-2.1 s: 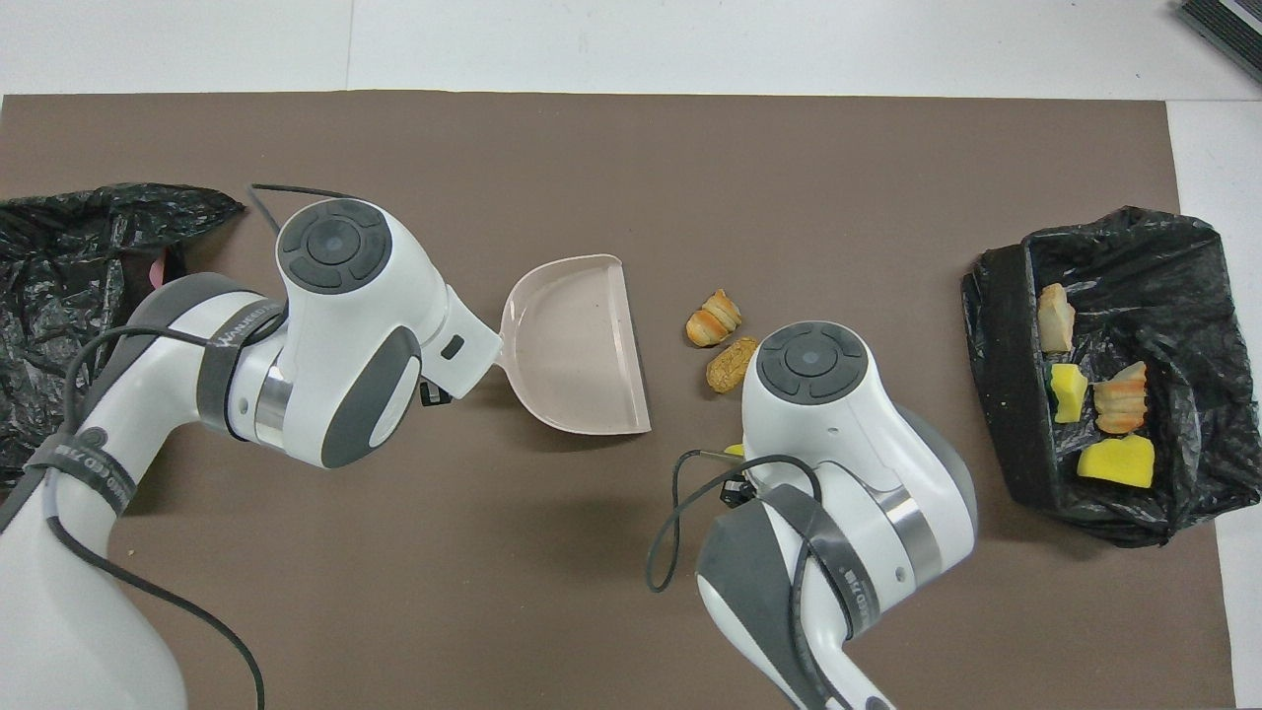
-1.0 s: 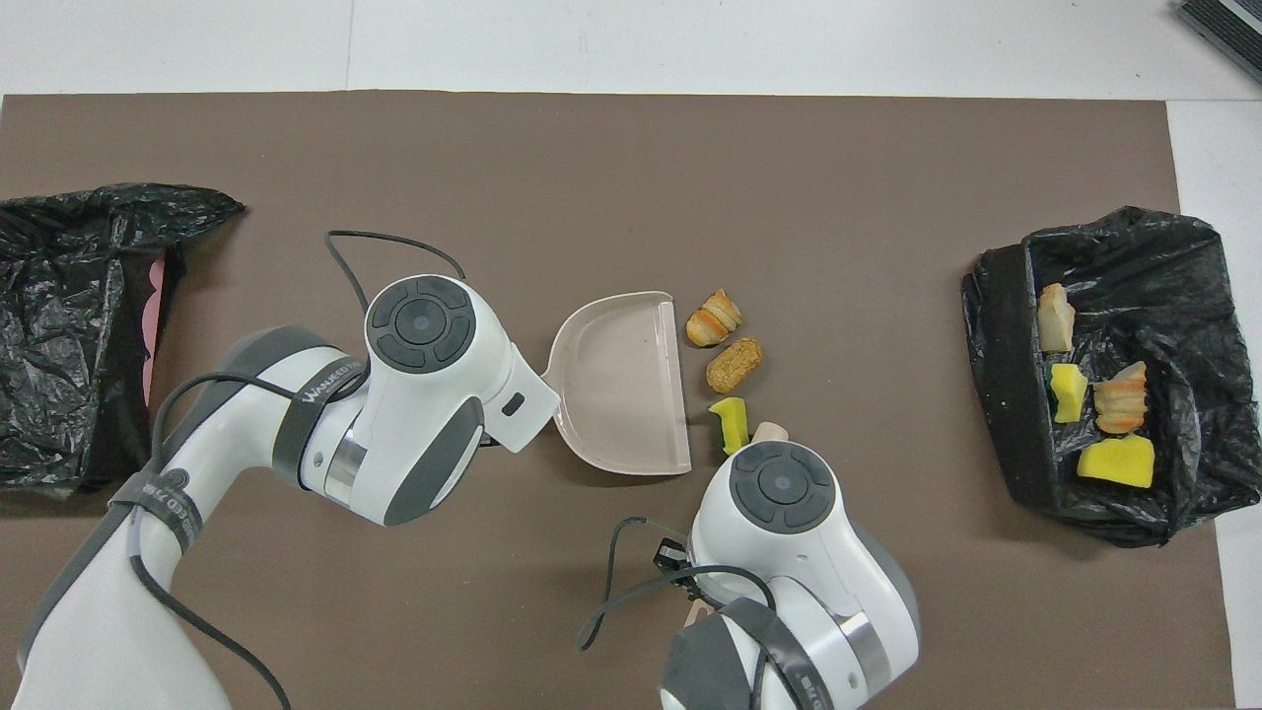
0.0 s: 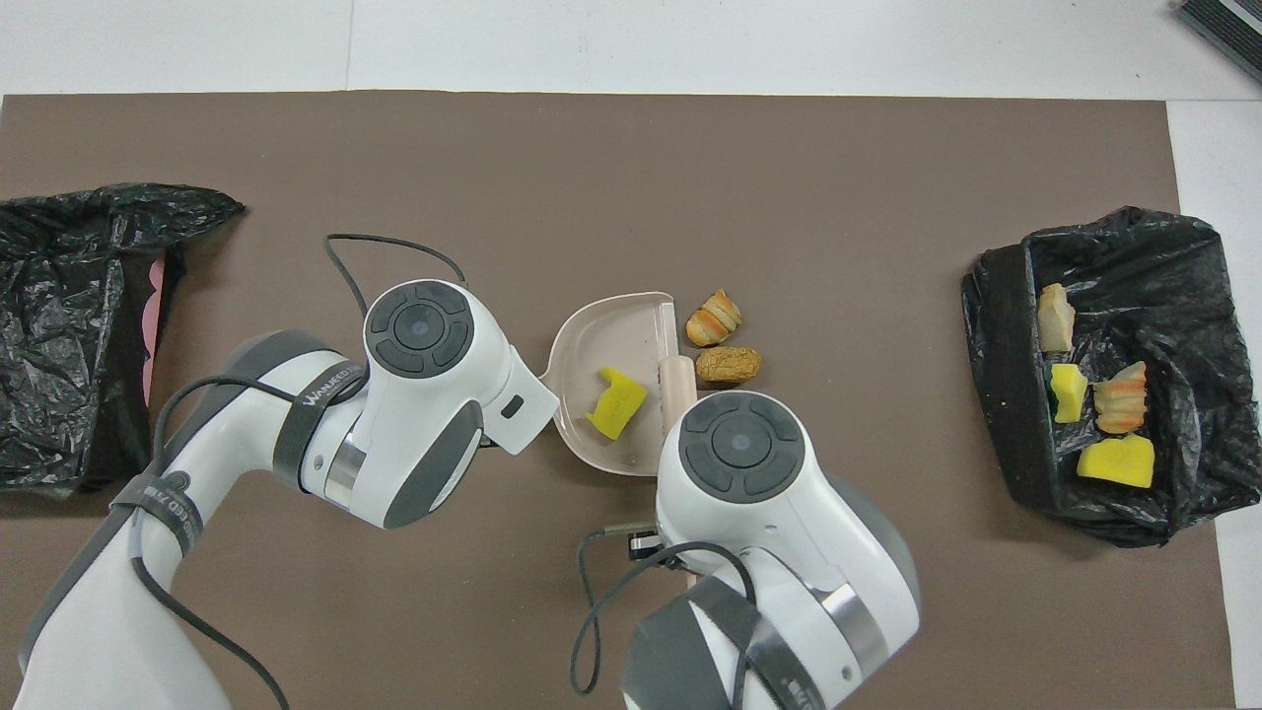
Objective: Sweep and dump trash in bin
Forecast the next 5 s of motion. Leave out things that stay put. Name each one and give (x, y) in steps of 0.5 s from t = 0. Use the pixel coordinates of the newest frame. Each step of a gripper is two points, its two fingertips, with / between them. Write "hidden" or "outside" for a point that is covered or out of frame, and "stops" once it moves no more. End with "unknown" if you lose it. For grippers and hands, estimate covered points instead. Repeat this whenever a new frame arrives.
beige dustpan: (597, 387) (597, 387) (597, 387) (597, 387) (593, 383) (588, 379) (524, 339) (434, 294) (317, 265) (174, 288) (52, 333)
beige hand brush: (686, 479) (799, 391) (799, 377) (706, 426) (723, 421) (739, 416) (699, 478) (662, 544) (661, 588) (673, 593) (674, 592)
orange striped food piece: (712, 318) (712, 318) (712, 318) (643, 343) (623, 339) (603, 335) (547, 298) (460, 254) (344, 224) (212, 245) (83, 288)
brown nugget: (728, 365) (728, 365) (728, 365) (613, 379) (605, 376) (597, 373) (537, 335) (447, 292) (331, 265) (192, 288) (61, 332)
yellow sponge piece: (615, 402) (615, 402) (615, 402) (590, 418) (589, 418) (588, 418) (527, 382) (438, 340) (323, 316) (184, 340) (54, 386)
robot's left gripper: (494, 402)/(492, 378) (494, 402)/(492, 378) (494, 402)/(492, 378) (493, 402)/(492, 378) (493, 402)/(492, 378) (487, 394)/(485, 371) (434, 357)/(433, 334) (321, 312)/(320, 288) (202, 294)/(199, 270) (46, 304)/(46, 278) outside
robot's right gripper: (707, 555)/(683, 557) (832, 444)/(810, 449) (833, 427)/(813, 432) (737, 480)/(717, 485) (732, 469)/(710, 473) (762, 486)/(738, 488) (724, 544)/(701, 546) (666, 626)/(643, 628) (683, 663)/(661, 664) stops

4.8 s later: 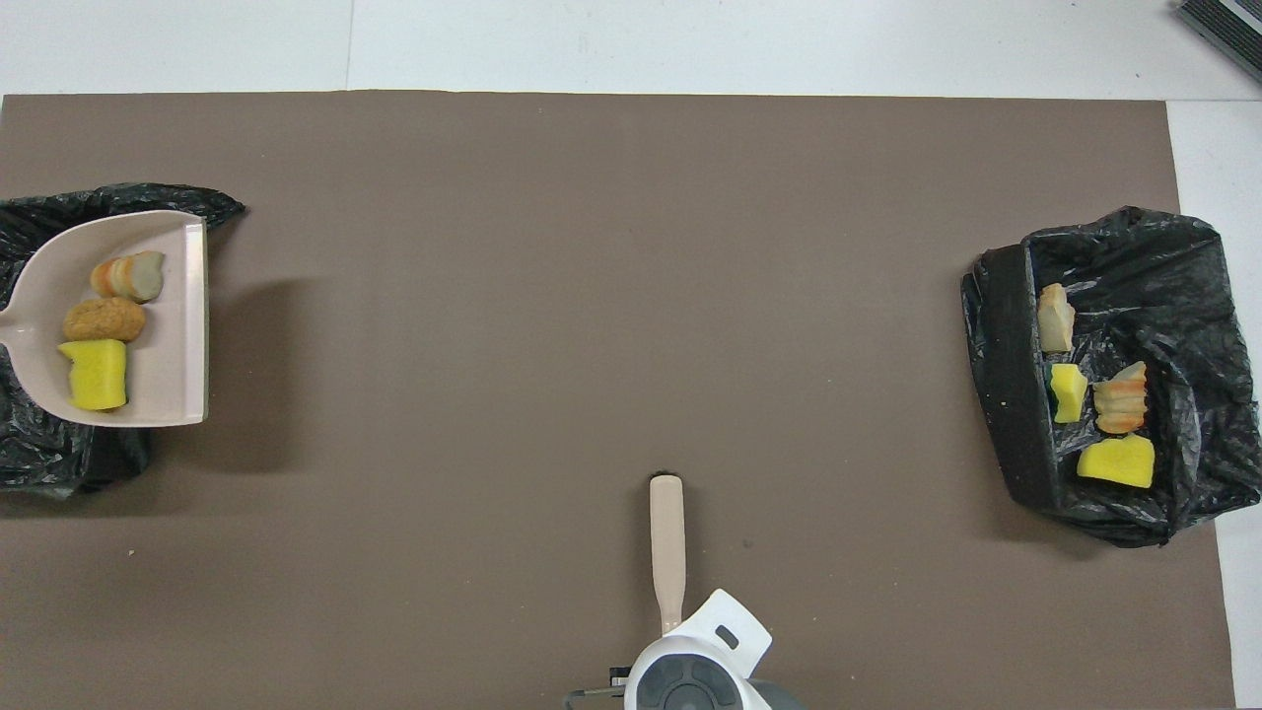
beige dustpan: (83, 319) (10, 351) (0, 355) hidden hidden hidden (0, 298) (71, 276) (257, 290) (423, 314) (558, 329)
orange striped food piece: (128, 276) (24, 304) hidden hidden (71, 282) (71, 282) (71, 282) hidden hidden (71, 282) (71, 282)
brown nugget: (104, 319) (4, 349) hidden hidden (49, 394) (49, 394) (49, 394) (49, 394) hidden (49, 394) (49, 394)
yellow sponge piece: (95, 373) (0, 404) hidden hidden hidden hidden hidden hidden hidden (4, 329) (4, 329)
robot's left gripper: outside outside outside outside outside outside outside outside (121, 337)/(106, 309) (331, 394)/(309, 373) (533, 433)/(509, 423)
robot's right gripper: (685, 669)/(664, 670) (688, 650)/(635, 651) (778, 498)/(698, 486) (975, 353)/(884, 335) (1124, 329)/(1013, 309) (1142, 317)/(1030, 299) (1158, 317)/(1047, 296) (1192, 322)/(1076, 304) (1254, 345)/(1134, 321) (1238, 346)/(1118, 330) (1240, 347)/(1120, 330)

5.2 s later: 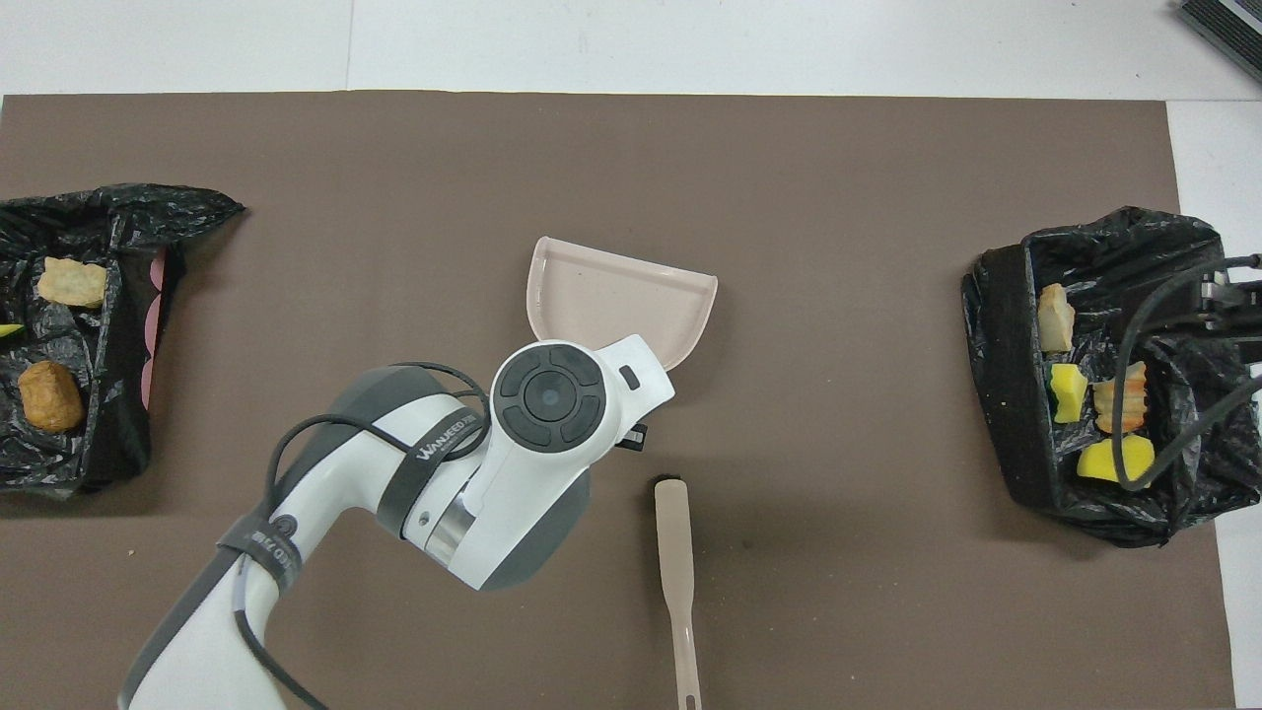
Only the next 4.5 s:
beige dustpan: (611, 329) (670, 321) stops
robot's left gripper: (591, 428)/(567, 422) (685, 408)/(656, 407) (646, 331)/(571, 339) (523, 274)/(447, 286) (391, 259)/(309, 256) (265, 268)/(174, 264) (194, 305)/(95, 304) (134, 334)/(26, 338) stops

